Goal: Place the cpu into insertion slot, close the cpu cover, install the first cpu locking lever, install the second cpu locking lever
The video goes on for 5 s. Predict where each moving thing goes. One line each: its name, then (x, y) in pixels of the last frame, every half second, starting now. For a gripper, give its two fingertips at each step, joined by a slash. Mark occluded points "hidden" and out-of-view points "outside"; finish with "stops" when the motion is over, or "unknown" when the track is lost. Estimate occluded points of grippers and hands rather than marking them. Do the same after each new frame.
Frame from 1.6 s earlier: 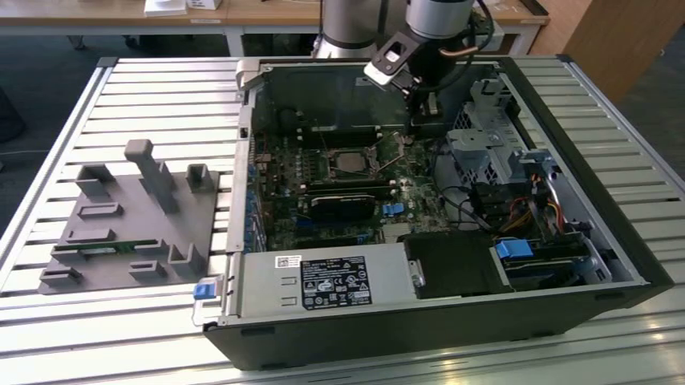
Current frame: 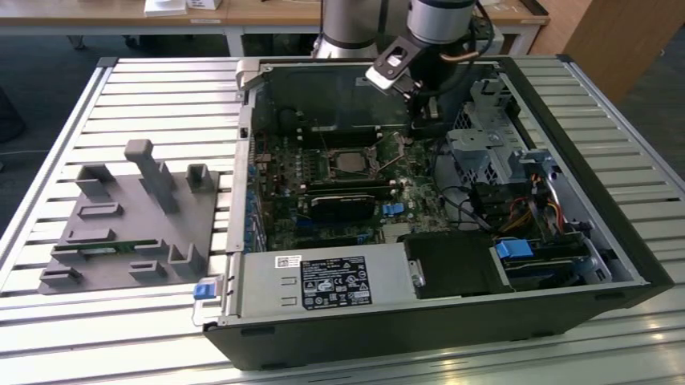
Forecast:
gripper: (411, 142)/(411, 141) (412, 142)/(411, 142) (412, 143)/(412, 143) (412, 144)/(412, 144) (412, 145)/(412, 145) (412, 146)/(411, 145) (411, 146)/(411, 146) (410, 147)/(410, 147) (407, 147)/(407, 147) (402, 147)/(402, 147) (395, 148)/(395, 147)

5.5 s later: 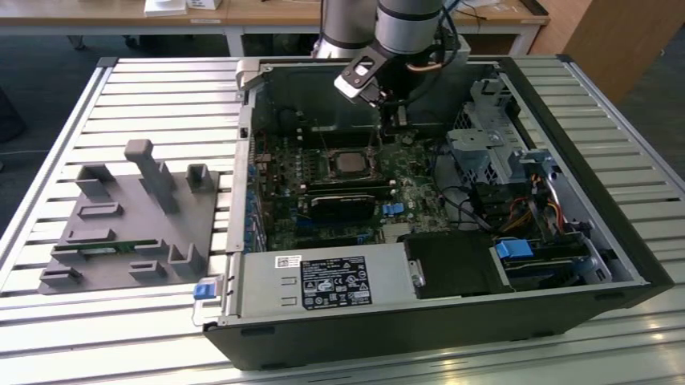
metal CPU socket cover: (375, 147) (360, 153) (353, 159) stops
gripper: (387, 148)/(386, 148) (380, 148)/(380, 148) (374, 148)/(374, 148) (372, 151)/(372, 151) (369, 152)/(369, 152) (364, 152)/(364, 152) (360, 153)/(359, 152) (357, 153)/(357, 153) stops

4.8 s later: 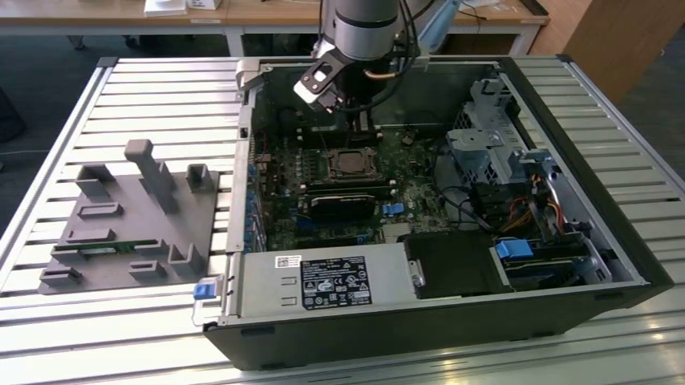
gripper: (354, 153)/(354, 152) (354, 149)/(354, 149) (355, 143)/(355, 142) (356, 135)/(356, 134) (356, 129)/(356, 129) stops

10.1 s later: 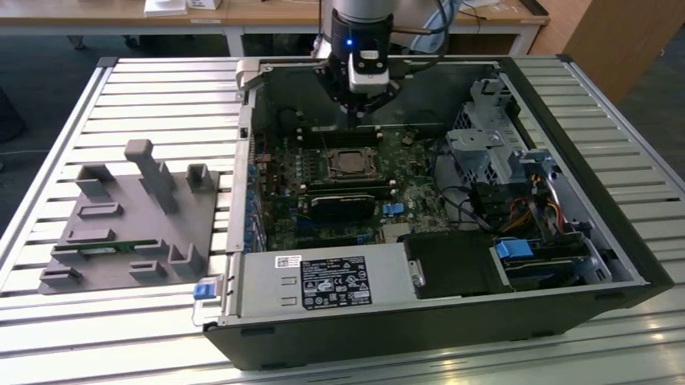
gripper: (353, 133)/(352, 133) (353, 133)/(352, 133) (353, 133)/(352, 133) (353, 133)/(352, 133) (353, 133)/(352, 133) (353, 133)/(352, 133) (353, 134)/(352, 134) (344, 134)/(343, 134) (336, 135)/(336, 135) stops

